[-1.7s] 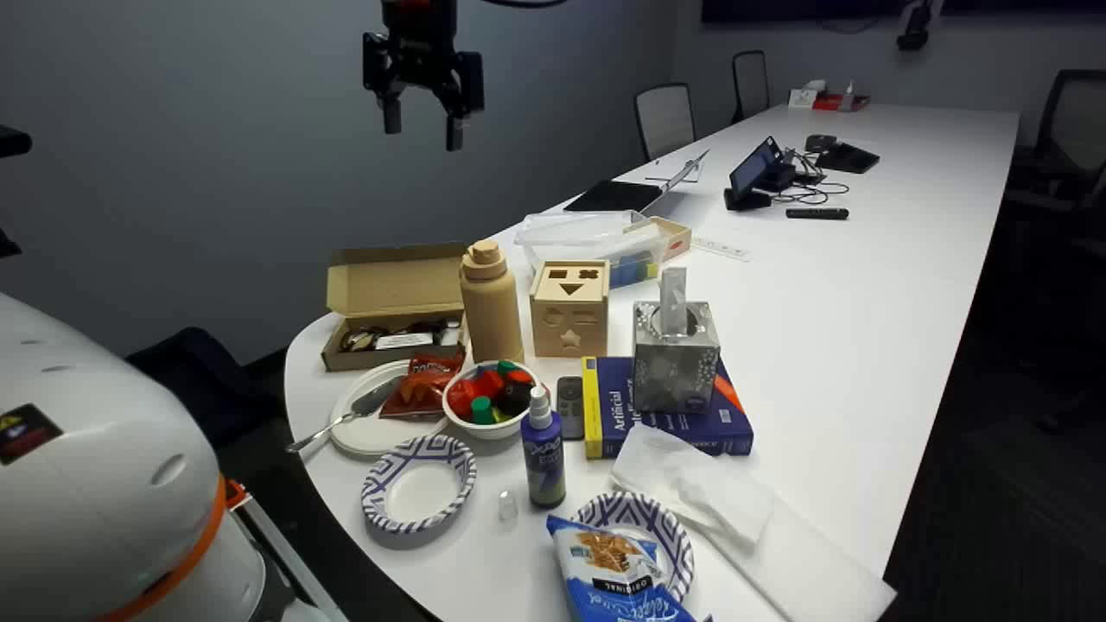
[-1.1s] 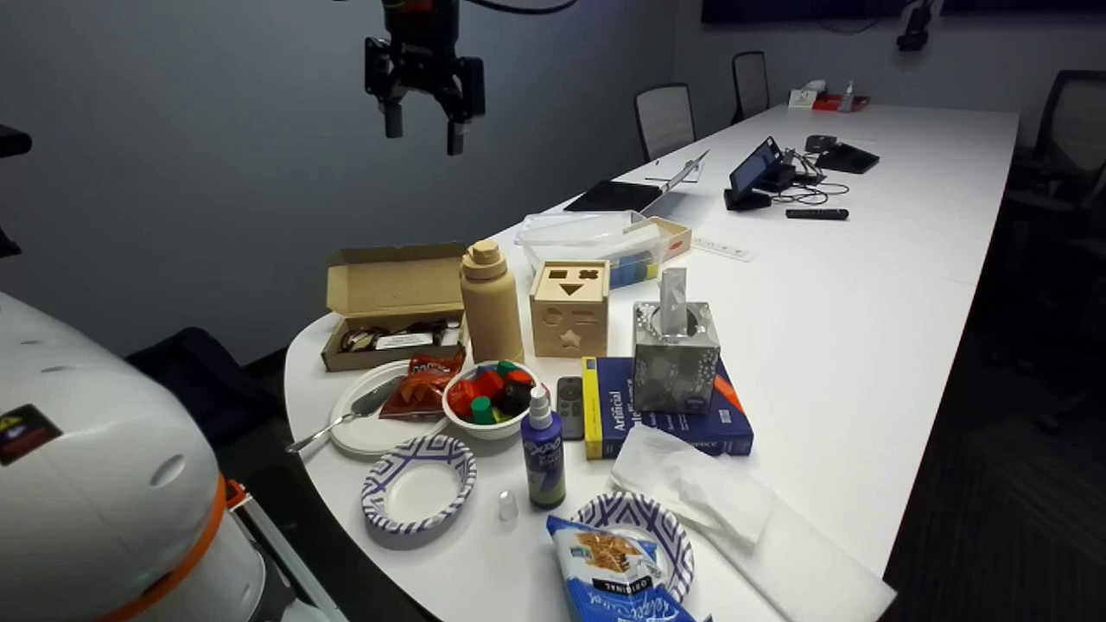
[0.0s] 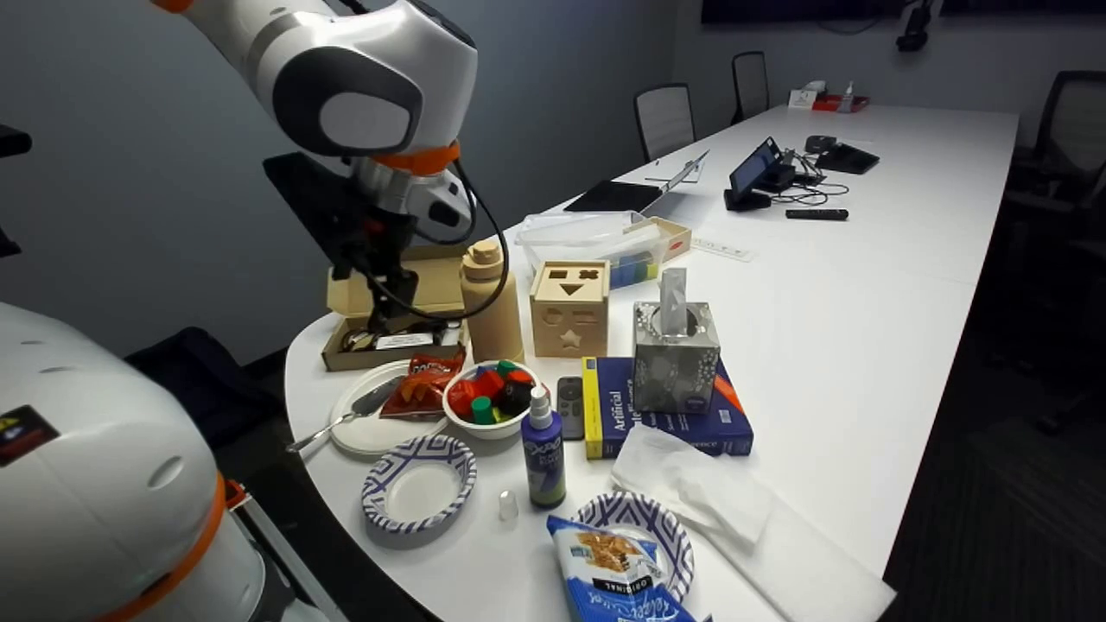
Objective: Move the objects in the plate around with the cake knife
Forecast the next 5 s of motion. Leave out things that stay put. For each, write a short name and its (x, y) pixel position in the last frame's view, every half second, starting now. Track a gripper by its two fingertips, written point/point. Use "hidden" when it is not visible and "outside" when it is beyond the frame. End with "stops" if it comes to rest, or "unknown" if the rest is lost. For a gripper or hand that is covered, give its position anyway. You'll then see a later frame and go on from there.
gripper: (375, 327)/(341, 282) (391, 342)/(360, 296) (392, 347)/(361, 300) (381, 358)/(351, 311) (363, 368)/(337, 322) (352, 402)/(330, 355) (326, 429)/(309, 379) (308, 447)/(292, 397) (301, 458)/(287, 411) (291, 450)/(286, 431) (290, 443)/(288, 439)

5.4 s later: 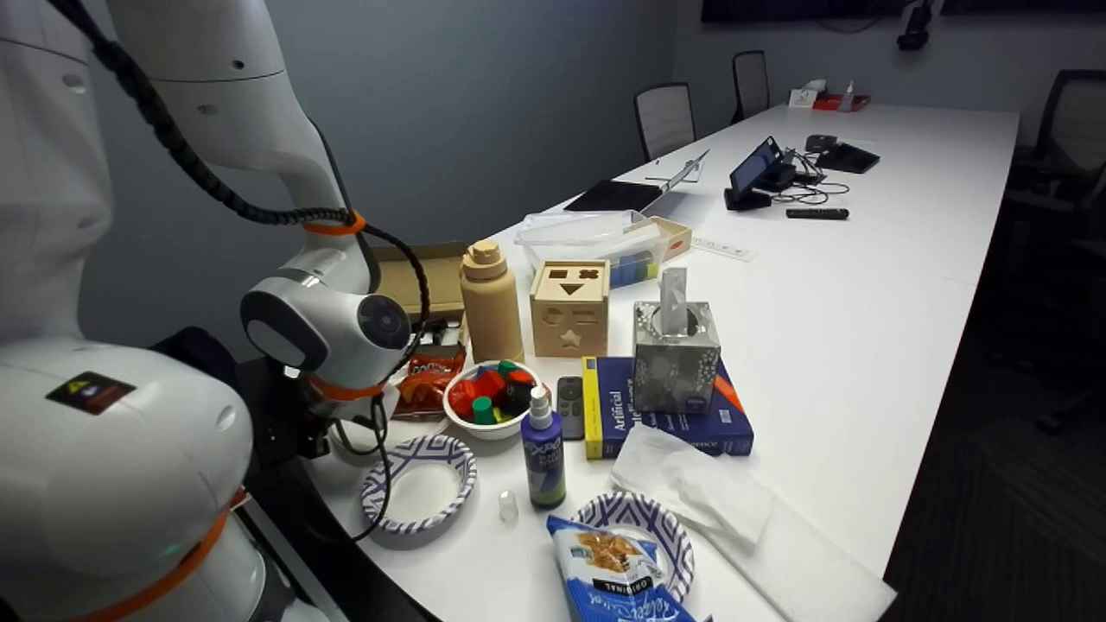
silver cake knife: hidden (339, 394) (333, 377) (338, 359) (364, 341) (378, 333) (385, 345) (397, 375) (410, 405) (421, 412) (423, 407)
gripper: (285, 440)/(285, 438) (270, 439)/(269, 437) (279, 424)/(278, 422) (277, 407)/(277, 406) (299, 384)/(298, 382) (278, 372)/(278, 371) (282, 384)/(282, 383) (315, 411)/(315, 410) (340, 440)/(339, 439) (353, 447)/(352, 446) (355, 445)/(354, 444)

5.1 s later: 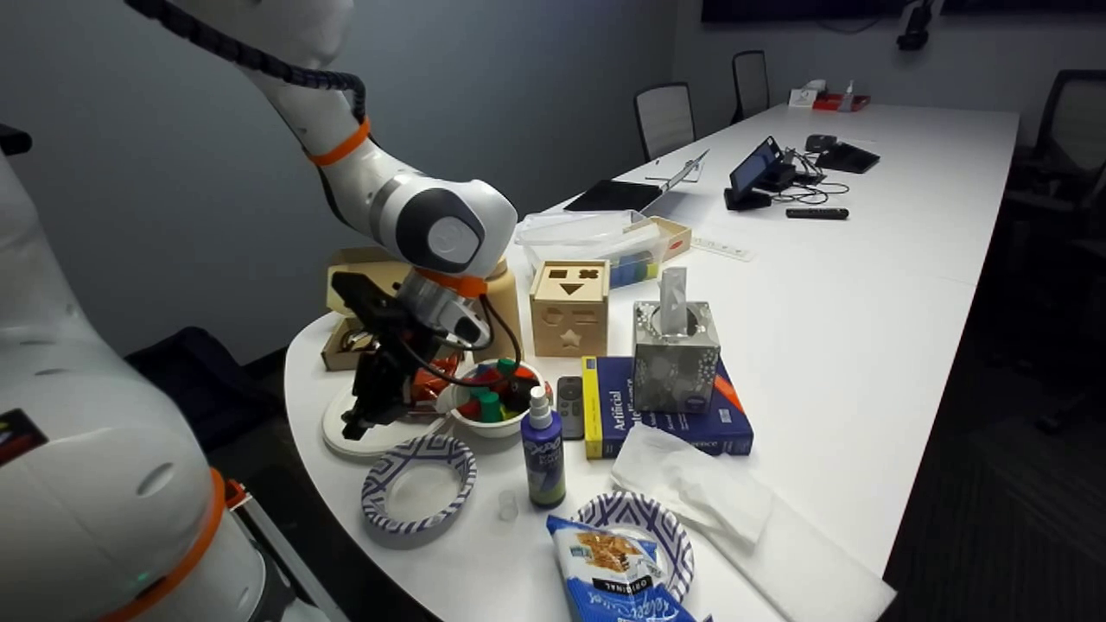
silver cake knife: (423, 406) (430, 374) (444, 373) (439, 408) (431, 430) (430, 416) (430, 394) (433, 399) (437, 408) (436, 414) (431, 416)
red cube block: (489, 377) (494, 357) (494, 367) (494, 359) (496, 353) (498, 354) (504, 353) (530, 355) (558, 358) (574, 359) (574, 359)
green cylinder block: (489, 406) (489, 408) (489, 408) (489, 409) (486, 411) (481, 410) (476, 408) (474, 408) (473, 409) stops
dark block: (517, 396) (515, 396) (515, 396) (515, 396) (514, 397) (510, 399) (507, 401) (505, 401) (504, 402) (500, 403) (495, 405)
gripper: (352, 440)/(351, 439) (362, 411)/(361, 409) (376, 412)/(375, 411) (371, 453)/(371, 453) (359, 479)/(358, 478) (360, 463)/(359, 462) (358, 433)/(357, 432) (375, 425)/(374, 424) (380, 451)/(379, 451) (383, 467)/(382, 466) (378, 473)/(377, 473)

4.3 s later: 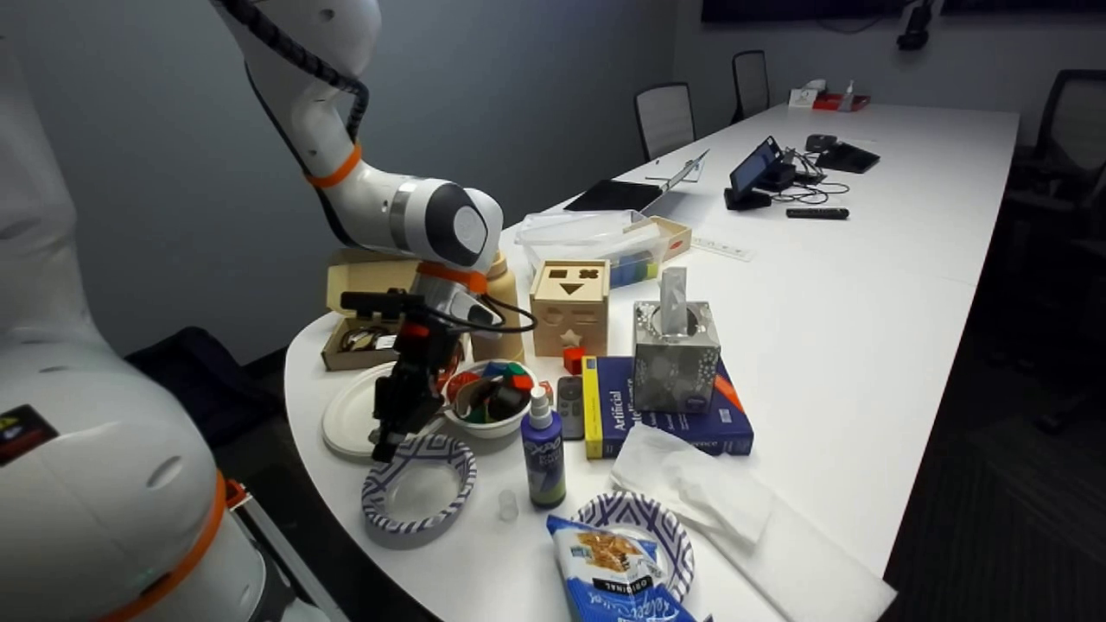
silver cake knife: (439, 413) (434, 415) (428, 418) (431, 400) (446, 384) (450, 396) (445, 404) (445, 385) (432, 365) (357, 363) (331, 375)
gripper: (384, 462)/(383, 461) (381, 471)/(380, 470) (372, 471)/(371, 470) (364, 449)/(363, 448) (388, 429)/(387, 428) (403, 458)/(402, 457) (395, 471)/(394, 470) (386, 452)/(385, 451) (381, 418)/(380, 417) (269, 426)/(268, 424) (218, 438)/(216, 436)

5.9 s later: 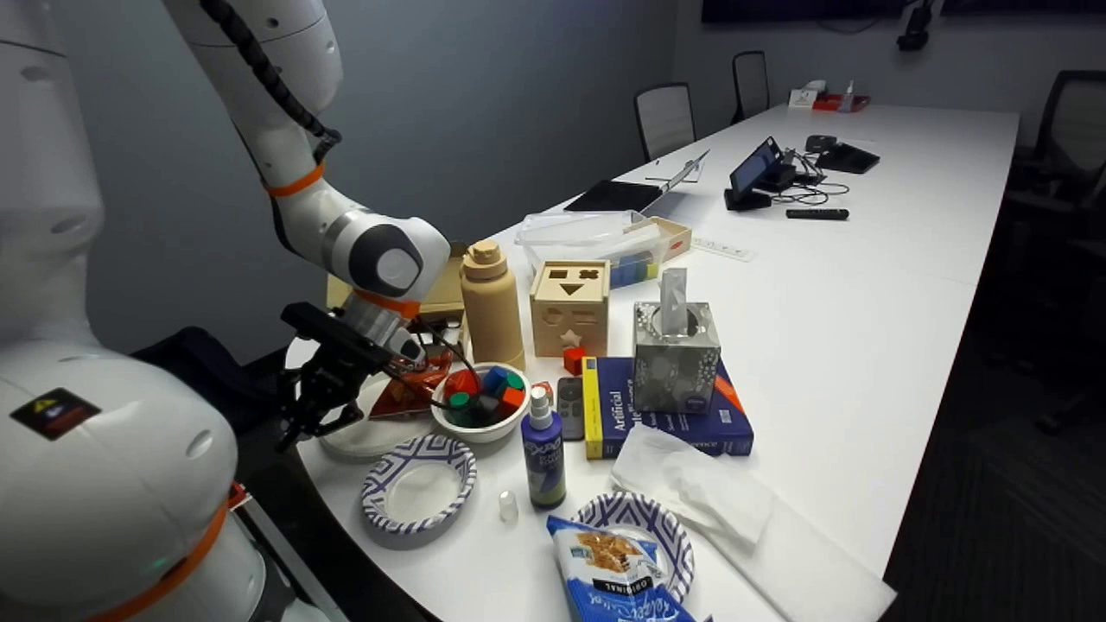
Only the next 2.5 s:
silver cake knife: (346, 401) (359, 402) (362, 409) (353, 424) stops
gripper: (283, 453)/(281, 452) (313, 448)/(311, 447) (325, 446)/(323, 444) (343, 448)/(319, 434) (365, 435)/(321, 406) (350, 398)/(309, 365)

